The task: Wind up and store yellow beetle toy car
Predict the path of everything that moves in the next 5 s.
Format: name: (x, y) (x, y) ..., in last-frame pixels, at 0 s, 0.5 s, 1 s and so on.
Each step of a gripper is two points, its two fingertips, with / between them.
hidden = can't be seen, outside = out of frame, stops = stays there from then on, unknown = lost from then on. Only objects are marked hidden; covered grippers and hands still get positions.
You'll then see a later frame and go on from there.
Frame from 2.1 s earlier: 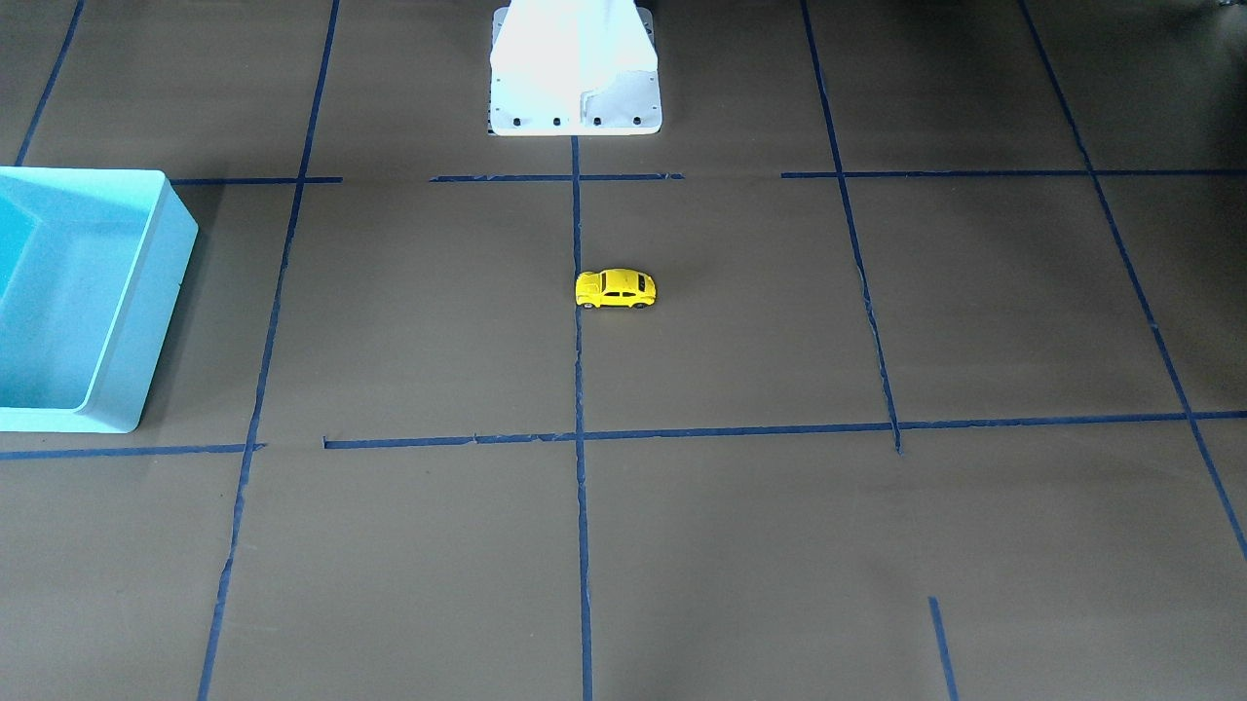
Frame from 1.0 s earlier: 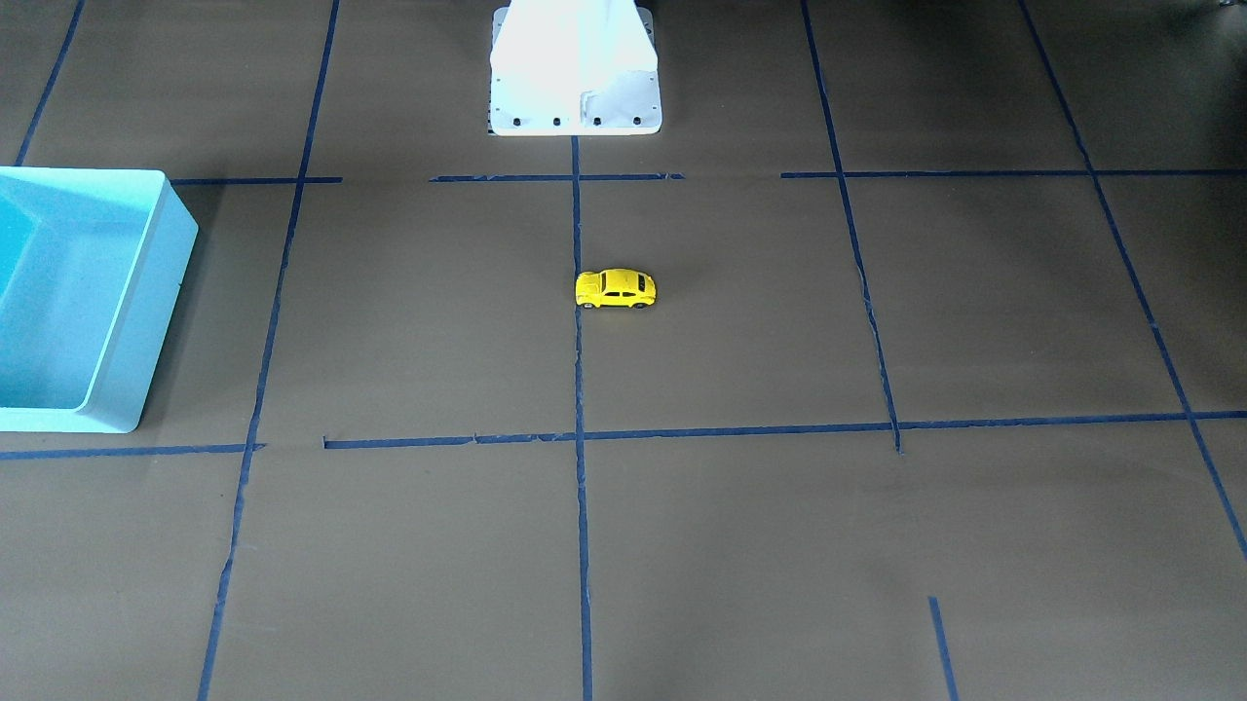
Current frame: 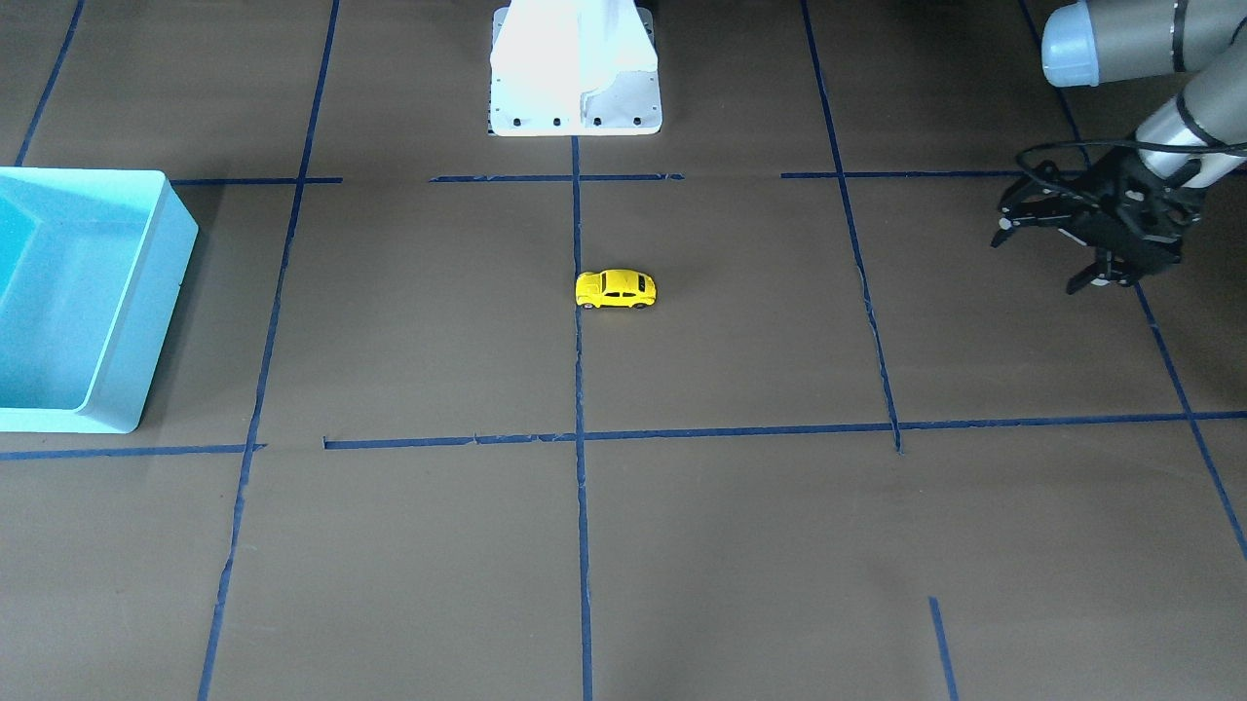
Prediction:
robot's left gripper: (1062, 287)/(993, 244) (854, 273)/(807, 214) (708, 263)/(671, 200) (633, 270)/(603, 202) (606, 286)/(603, 220) (598, 304)/(599, 244) (591, 318)/(592, 260) (594, 310)/(596, 253) (598, 314)/(600, 263) (600, 313)/(602, 281) (592, 305)/(592, 274)

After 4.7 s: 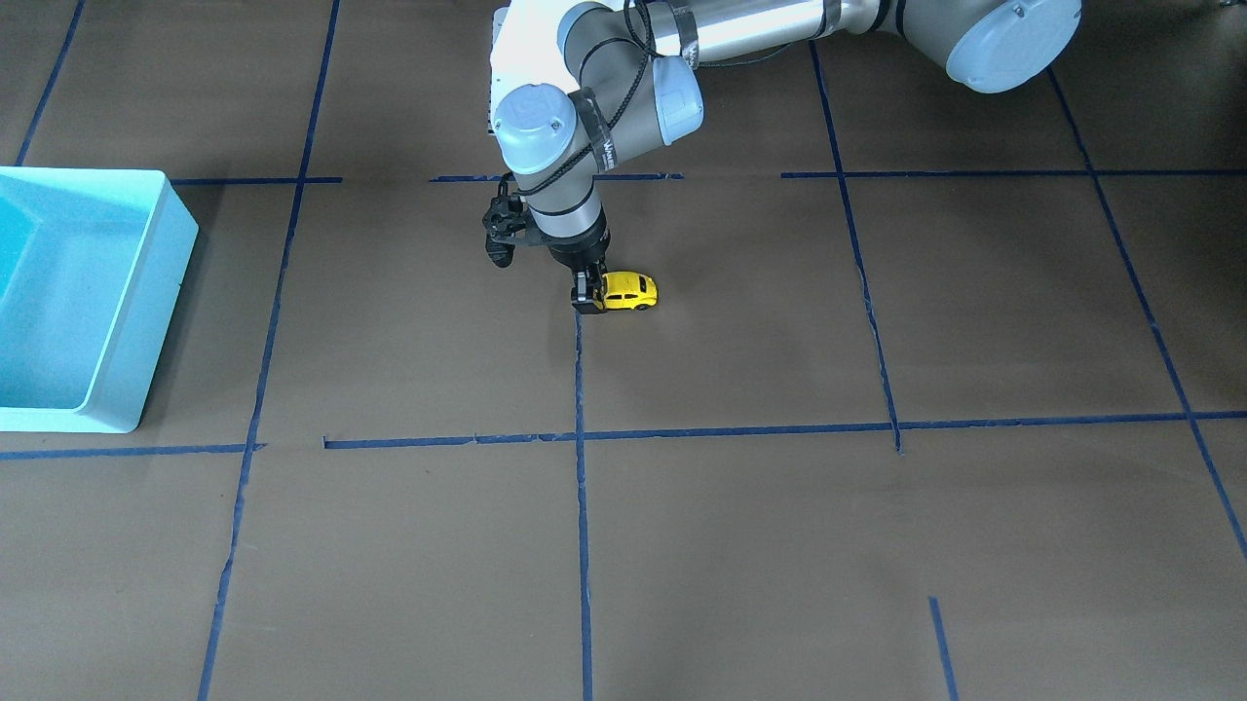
yellow beetle toy car: (618, 290) (603, 285) (584, 301) (570, 314) (576, 318) (581, 322) (588, 325) (601, 325) (615, 325) (631, 322) (648, 319)
robot's left gripper: (600, 311)/(601, 282) (586, 306)/(585, 275) (555, 321)/(556, 290) (551, 337)/(553, 305) (553, 343)/(555, 311) (562, 345)/(564, 314) (571, 346)/(572, 315) (587, 347)/(587, 316) (601, 347)/(601, 315) (619, 344)/(618, 312) (636, 340)/(634, 308)

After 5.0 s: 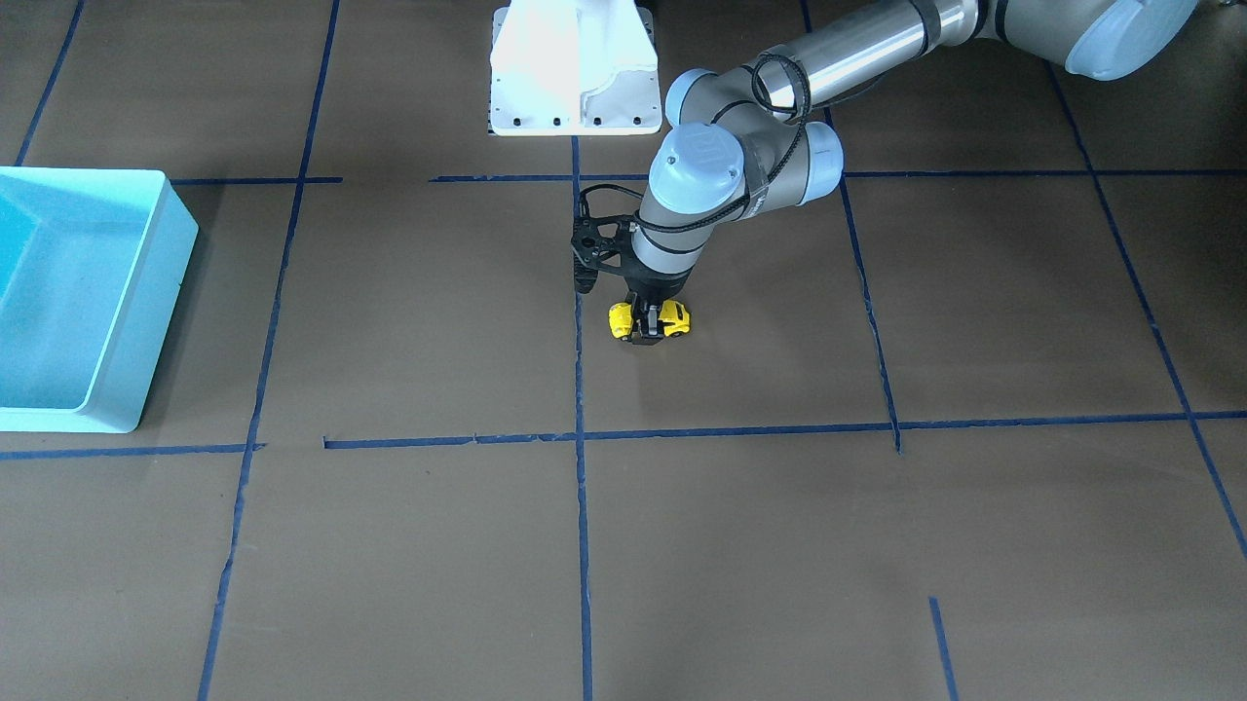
yellow beetle toy car: (649, 319) (668, 316) (686, 310) (700, 304) (691, 303) (606, 310) (518, 317) (400, 331) (283, 345) (207, 354) (207, 354)
robot's left gripper: (636, 340)/(635, 308) (651, 338)/(650, 306) (670, 331)/(668, 300) (686, 327)/(685, 296) (691, 322)/(689, 291) (691, 326)/(689, 282) (692, 331)/(690, 274) (732, 342)/(724, 284) (858, 369)/(830, 309) (1000, 375)/(951, 317) (1144, 350)/(1079, 302)

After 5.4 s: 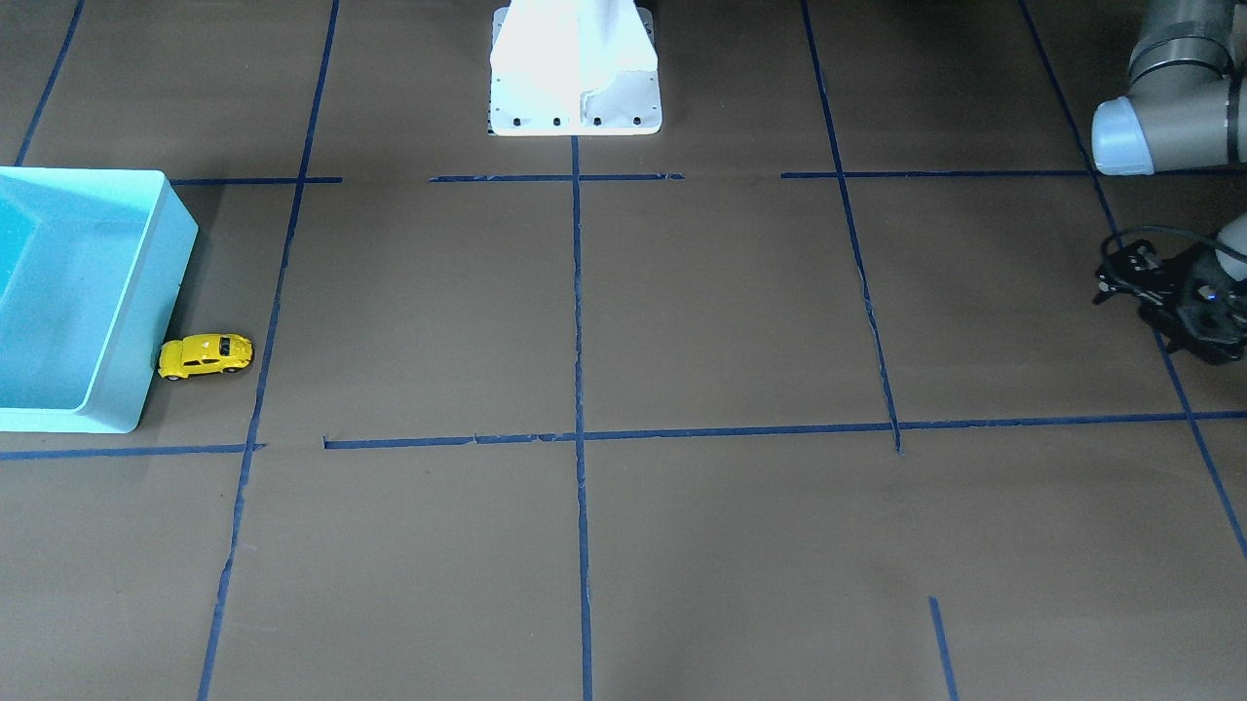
robot's left gripper: (1242, 339)/(1167, 304) outside/(1245, 307) outside outside outside outside outside stops
robot's right gripper: outside outside (91, 240)/(23, 299) (173, 257)/(137, 321) (202, 288)/(176, 350) (221, 290)/(199, 349) (224, 294)/(203, 353) (217, 302)/(196, 360) (221, 315)/(201, 373) (224, 322)/(205, 380) (222, 341)/(212, 370)

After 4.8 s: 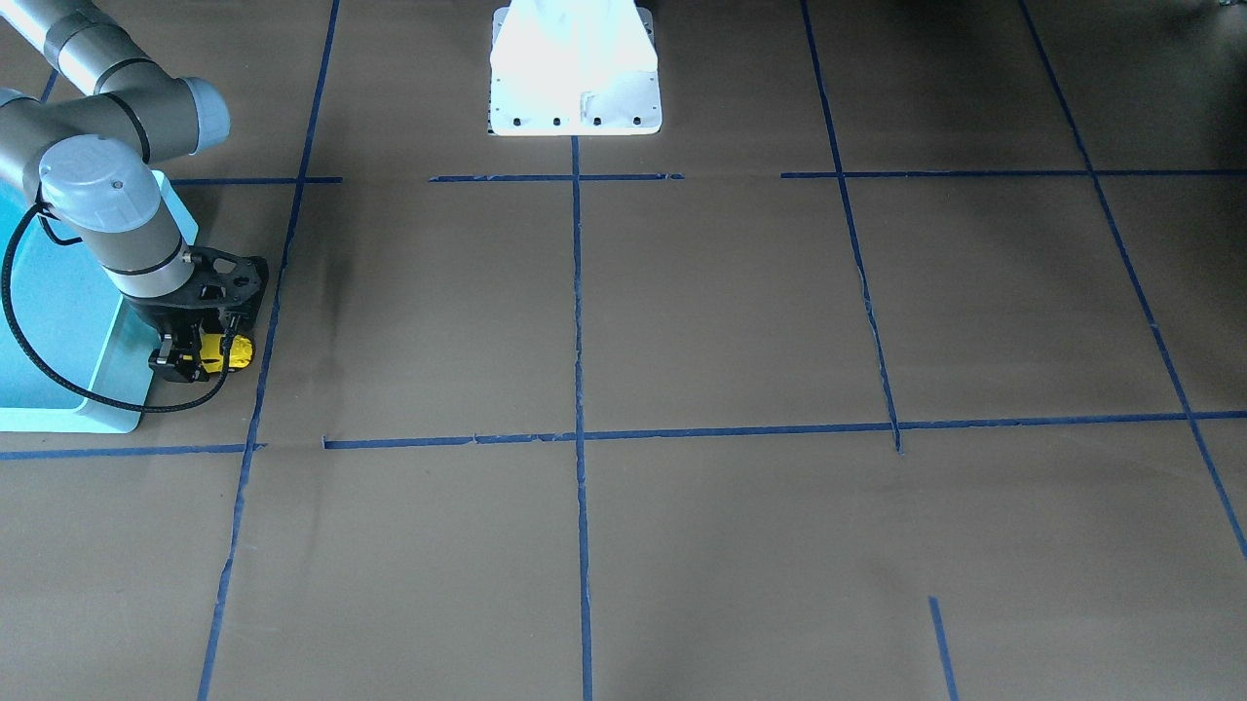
yellow beetle toy car: (207, 354) (205, 347) (149, 286) (90, 223) (76, 238) (67, 263) (58, 288) (59, 297) (65, 301) stops
robot's right gripper: (223, 327)/(206, 379) (221, 331)/(210, 361) (194, 251)/(181, 281) (110, 205)/(96, 235) (61, 226)/(48, 256) (62, 257)/(49, 287) (74, 280)/(61, 310) (78, 285)/(65, 314) (80, 285)/(67, 314) (90, 281)/(70, 330) (81, 250)/(55, 310)

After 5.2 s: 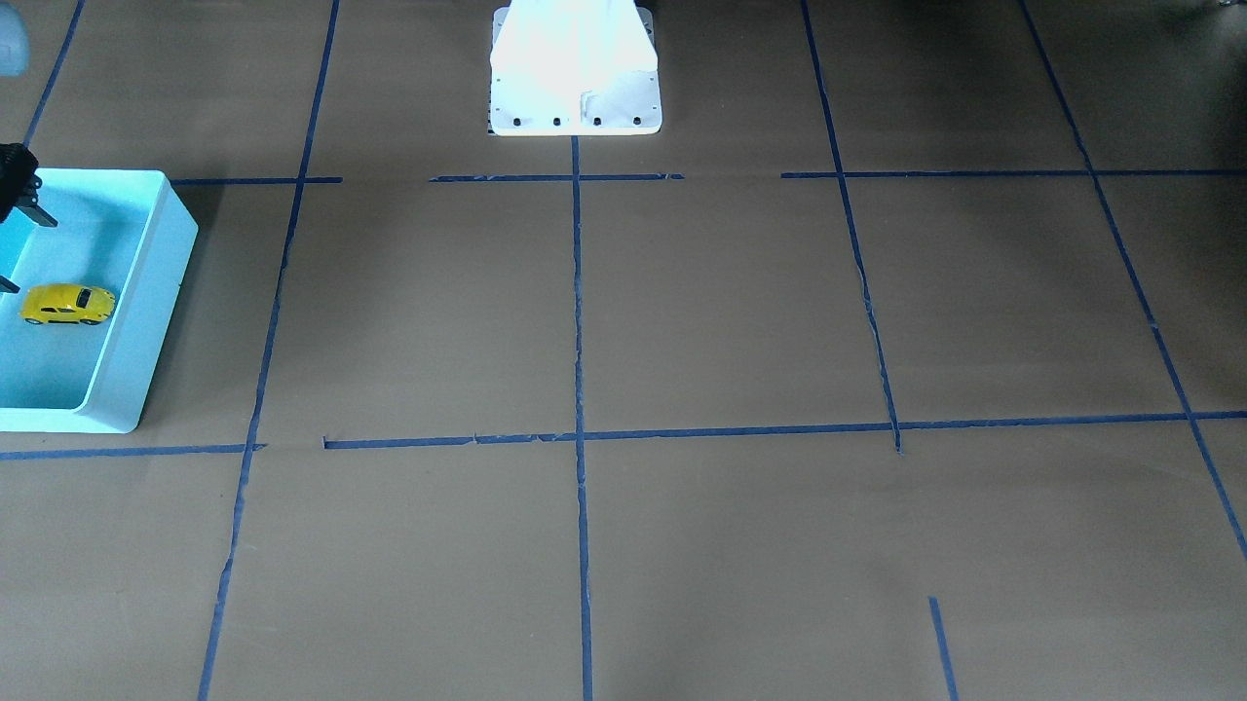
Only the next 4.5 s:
robot's right gripper: (59, 231)/(28, 291) outside outside outside outside outside outside stops

